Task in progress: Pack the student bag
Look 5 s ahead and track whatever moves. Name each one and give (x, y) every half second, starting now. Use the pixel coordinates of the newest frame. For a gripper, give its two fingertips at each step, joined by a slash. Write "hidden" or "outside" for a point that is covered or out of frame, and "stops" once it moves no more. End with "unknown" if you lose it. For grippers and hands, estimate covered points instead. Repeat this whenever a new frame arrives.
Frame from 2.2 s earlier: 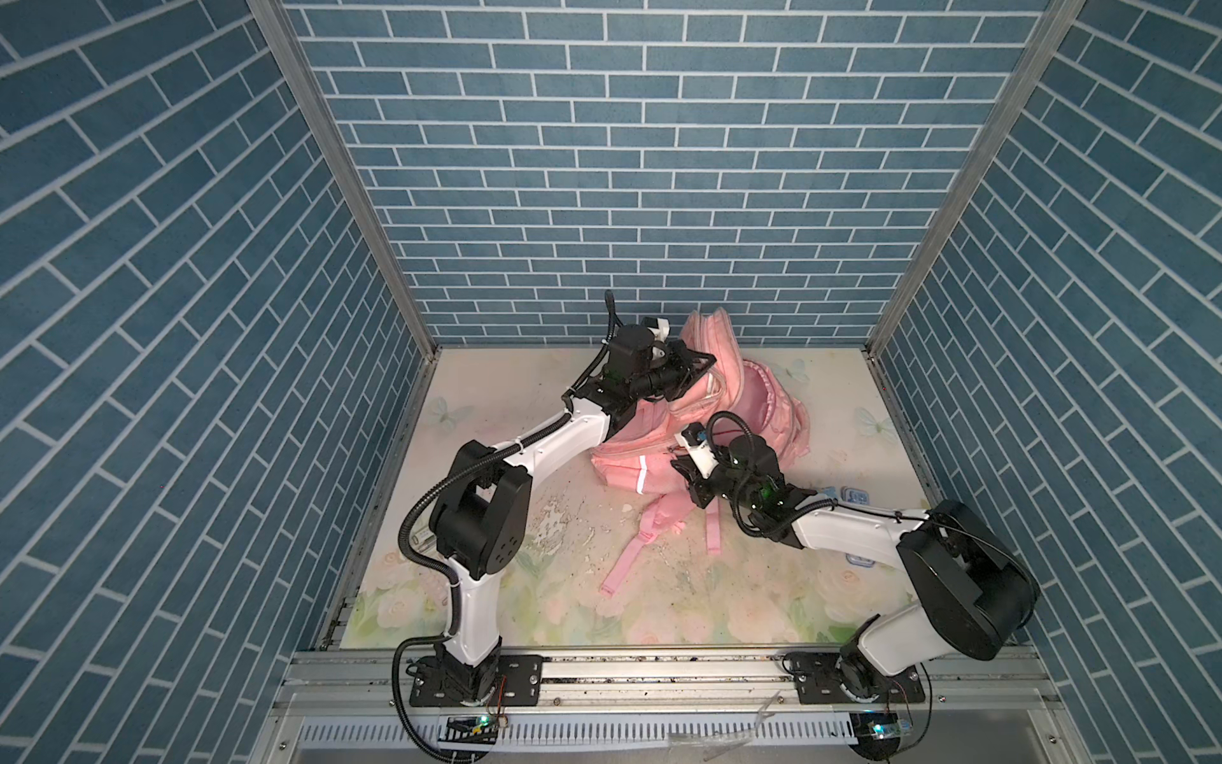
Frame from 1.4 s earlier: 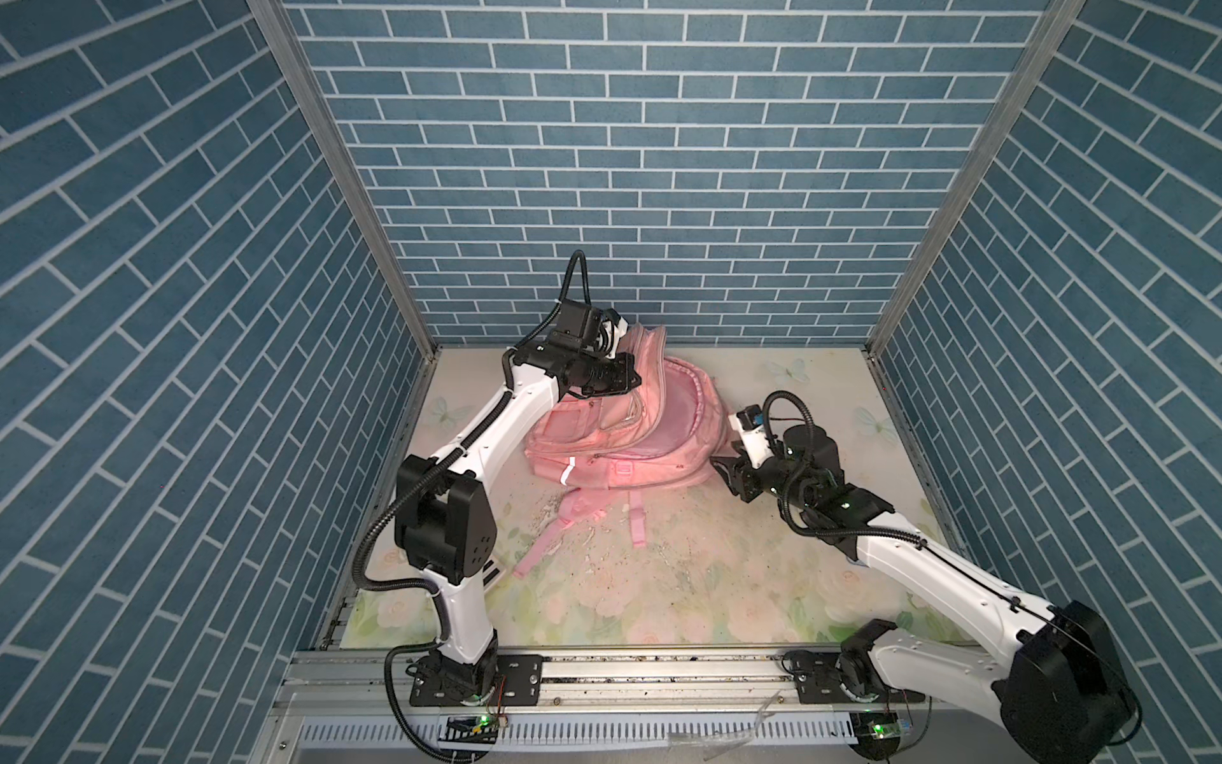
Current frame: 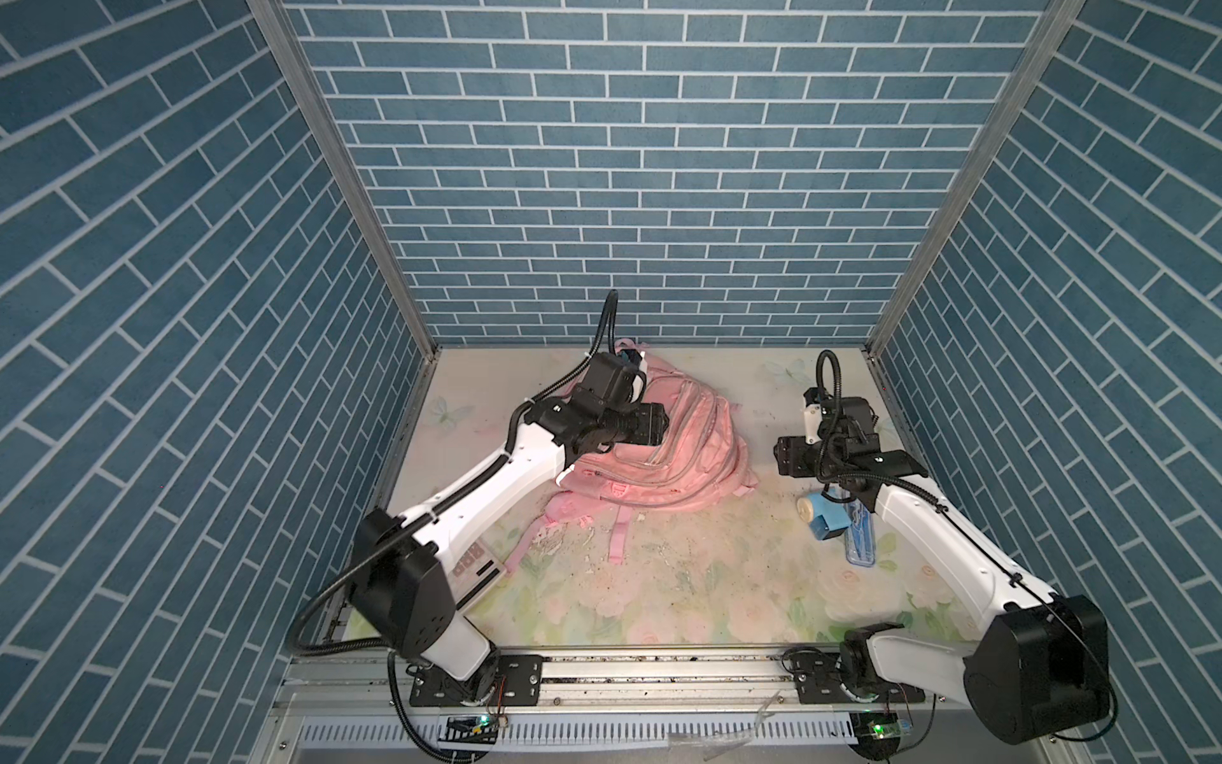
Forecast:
pink backpack: (647, 435) (643, 434) (642, 434) (642, 434) (642, 434) (642, 434) (642, 434) (638, 434) (669, 447) stops
blue pencil sharpener: (825, 514) (825, 514) (825, 514) (825, 514) hidden hidden (796, 468) (768, 447) (731, 435) hidden hidden
robot's left gripper: (638, 421)/(669, 424) (648, 447)/(682, 457) (644, 453)/(677, 466) (647, 446)/(679, 460) (651, 448)/(683, 461) (648, 441)/(681, 452) (660, 441)/(689, 453) (669, 426)/(671, 427) (672, 406)/(675, 406) stops
robot's right gripper: (777, 450)/(814, 449) (801, 488)/(842, 493) (795, 499)/(833, 508) (788, 521)/(832, 532) (795, 524)/(827, 533) (796, 510)/(826, 518) (779, 479)/(807, 486) (751, 457)/(776, 460) (696, 446)/(718, 449) (659, 425)/(687, 433) (692, 428)/(724, 433)

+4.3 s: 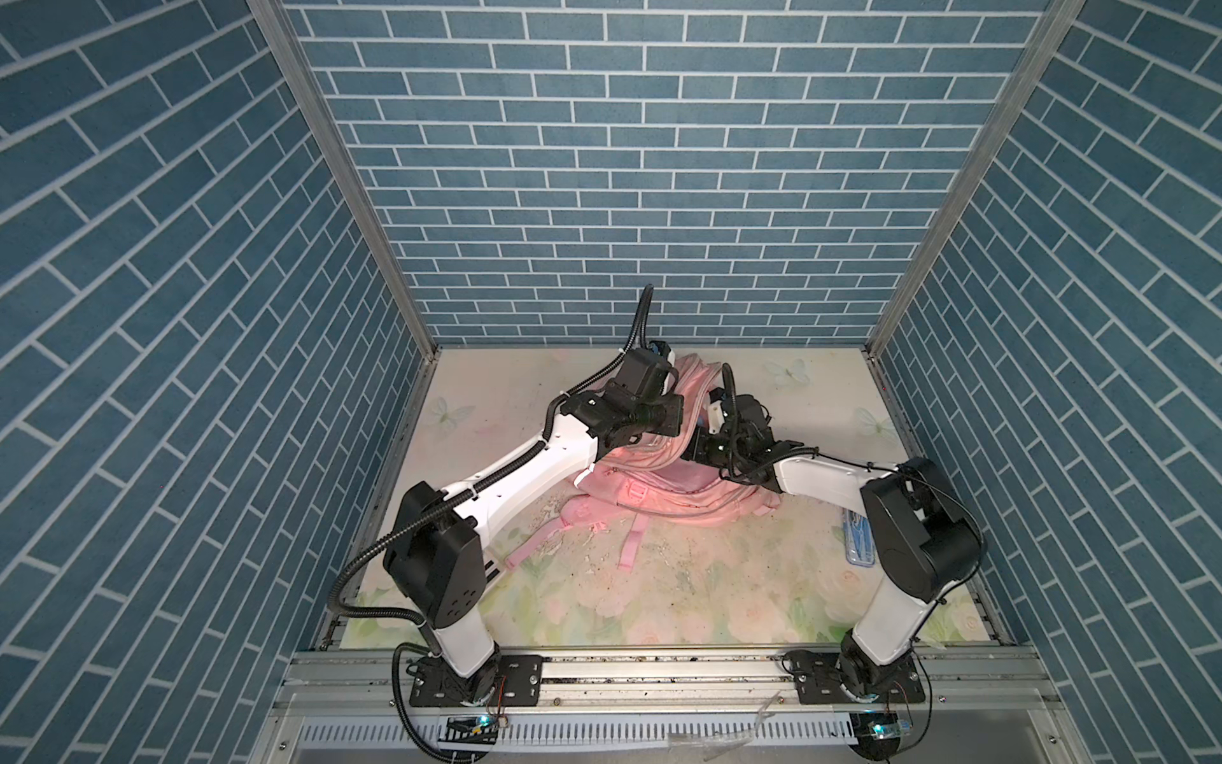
robot's left gripper: (675, 408)/(677, 408) (664, 403)/(666, 403) (649, 413)/(673, 415) (527, 463)/(558, 448) (506, 532)/(530, 504) (486, 451)/(510, 425) (496, 433)/(522, 413) stops
robot's right gripper: (669, 440)/(689, 445) (664, 423)/(694, 431) (754, 437)/(790, 444) (752, 443)/(787, 445) (684, 471)/(704, 455) (601, 532)/(599, 501) (535, 561)/(526, 535) (509, 576)/(500, 556) (506, 585)/(497, 568) (498, 585)/(491, 574) (494, 580)/(491, 575)

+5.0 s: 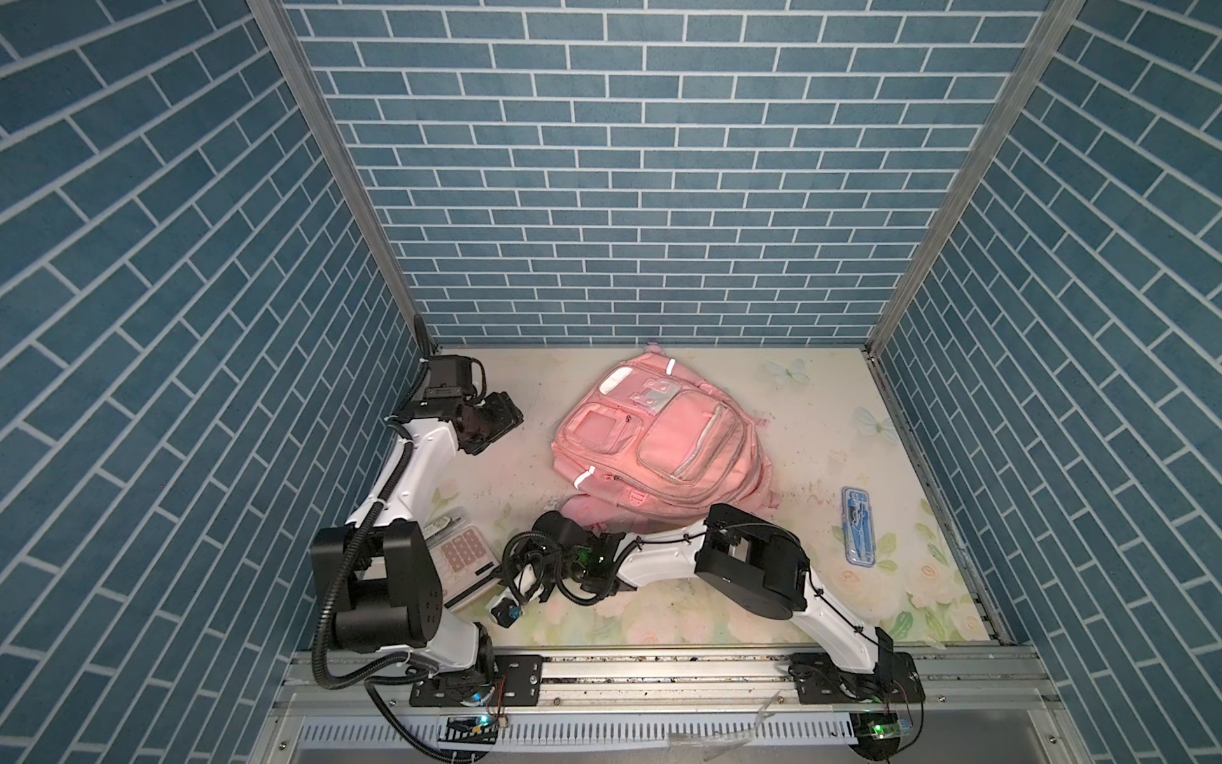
pink calculator: (462, 563) (512, 516) (641, 454) (748, 426) (775, 435) (784, 439) (773, 443) hidden hidden (702, 441) (700, 442)
robot's left gripper: (496, 433)/(521, 415) (500, 394)/(525, 376) (542, 355)/(575, 353) (626, 428)/(654, 445) (683, 457)/(706, 483) (690, 457)/(691, 459) (661, 404)/(663, 404) (663, 420)/(665, 421) stops
robot's right gripper: (494, 580)/(491, 575) (542, 536)/(540, 532) (664, 472)/(664, 467) (758, 458)/(760, 453) (786, 464)/(789, 459) (792, 469)/(795, 464) (772, 478)/(774, 473) (727, 471)/(728, 466) (702, 466)/(705, 443) (728, 467)/(738, 449) (727, 443)/(737, 444)

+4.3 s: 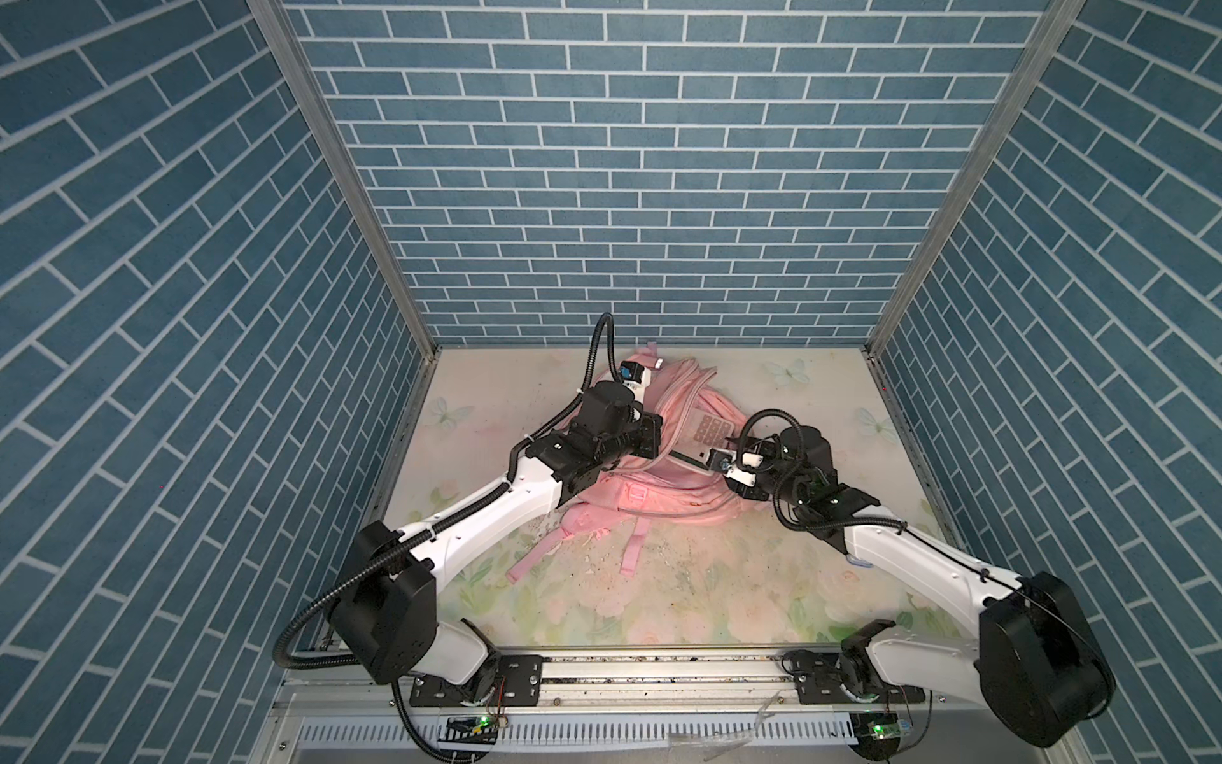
robot's left gripper: (661, 420)/(663, 421) (661, 421)/(663, 421) (661, 422)/(663, 422) (662, 424)/(664, 424) (662, 428)/(664, 428) (681, 447)/(700, 455) (608, 419)/(640, 444) (602, 461)/(620, 496) (615, 478)/(626, 510) (635, 480)/(636, 482) (675, 489)/(677, 490)
robot's right gripper: (720, 466)/(728, 440) (729, 446)/(738, 443) (713, 446)/(726, 451) (691, 435)/(704, 440) (693, 428)/(716, 435) (774, 432)/(800, 442) (755, 494)/(771, 504) (759, 463)/(761, 464) (762, 426)/(776, 430) (740, 468)/(753, 465) (698, 496)/(709, 487)

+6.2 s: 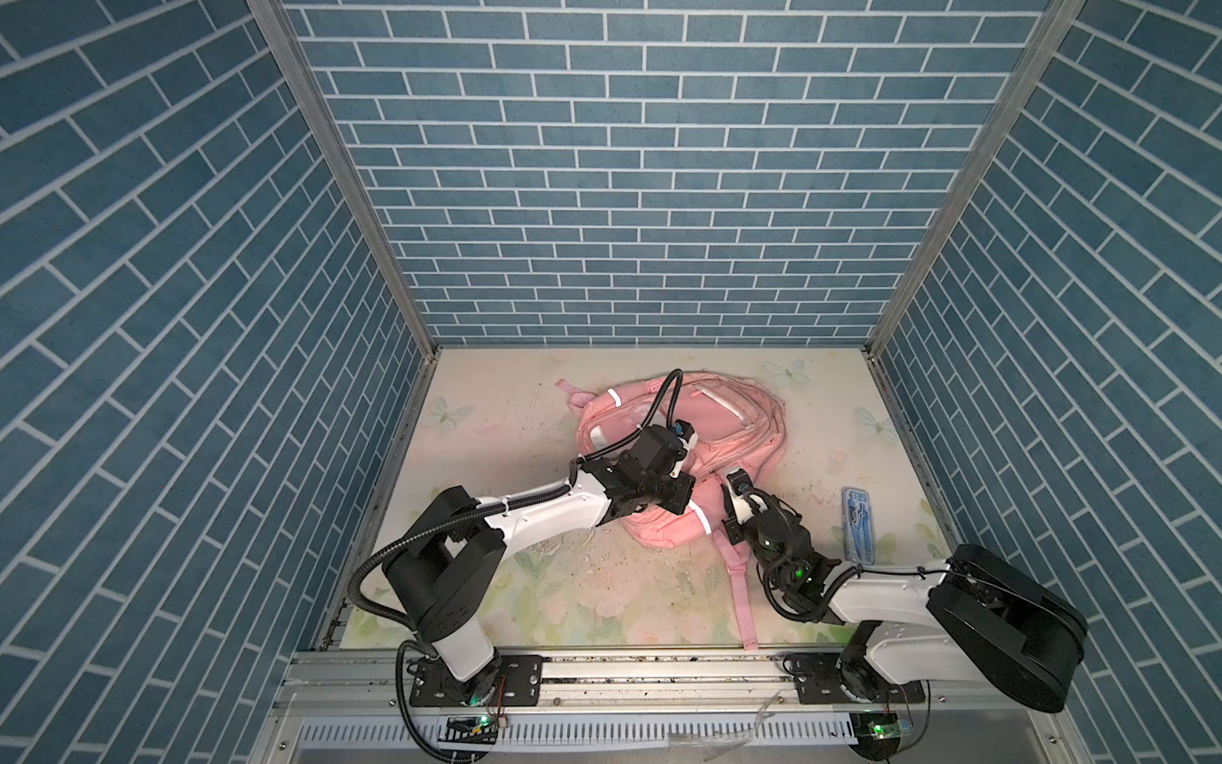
pink backpack: (680, 453) (680, 453) (679, 453) (674, 454) (653, 449) (637, 446) (635, 445) (636, 446) (631, 453) (622, 452) (621, 451)
robot's left gripper: (689, 486)/(691, 487) (689, 486)/(691, 487) (688, 486)/(691, 487) (672, 487)/(674, 488) (617, 466)/(619, 468) (613, 457)/(629, 482) (667, 475)/(677, 500) (675, 475)/(676, 477) (634, 475)/(634, 477) (606, 460)/(614, 482) (663, 475)/(673, 500)
robot's right gripper: (724, 486)/(736, 480) (716, 492)/(730, 483) (711, 476)/(714, 474) (723, 476)/(725, 474) (723, 465)/(724, 464) (683, 483)/(685, 481) (686, 487)/(688, 486) (699, 482)/(701, 481) (706, 471)/(708, 469) (690, 481)/(691, 480) (692, 489)/(694, 488)

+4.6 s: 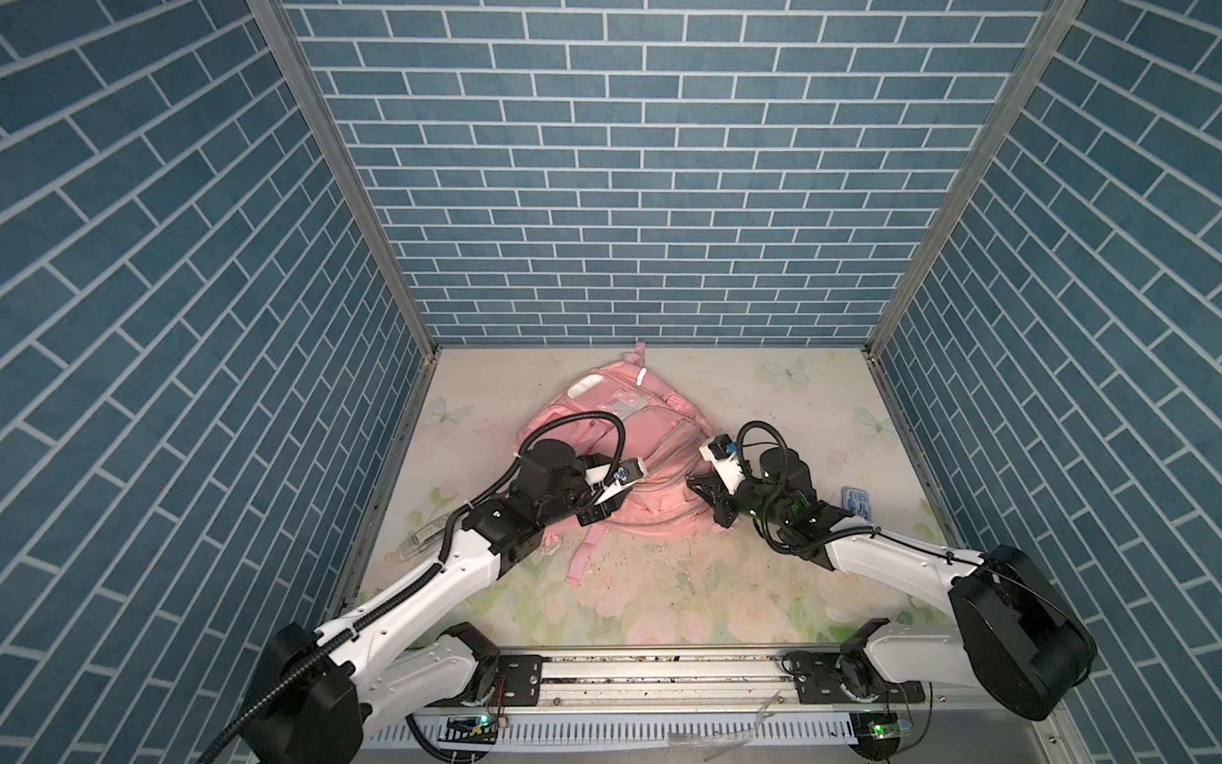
pink backpack: (621, 451) (621, 451) (624, 456) (616, 461) (611, 464) (613, 464) (617, 479) (620, 493) stops
robot's left gripper: (621, 463)/(631, 489) (668, 473)/(679, 497) (674, 483)/(675, 486) (612, 480)/(613, 482) (624, 483)/(636, 513) (663, 478)/(674, 499) (663, 490)/(664, 492) (639, 508)/(639, 511) (635, 508)/(635, 511) (640, 497)/(648, 525) (643, 495)/(649, 517)
robot's right gripper: (690, 482)/(691, 480) (694, 490)/(695, 489) (701, 483)/(702, 482) (697, 473)/(698, 472) (685, 486)/(686, 485) (687, 489)/(689, 488) (699, 485)/(700, 484) (702, 463)/(703, 462) (698, 456)/(700, 455) (722, 459)/(732, 450) (703, 478)/(711, 465)

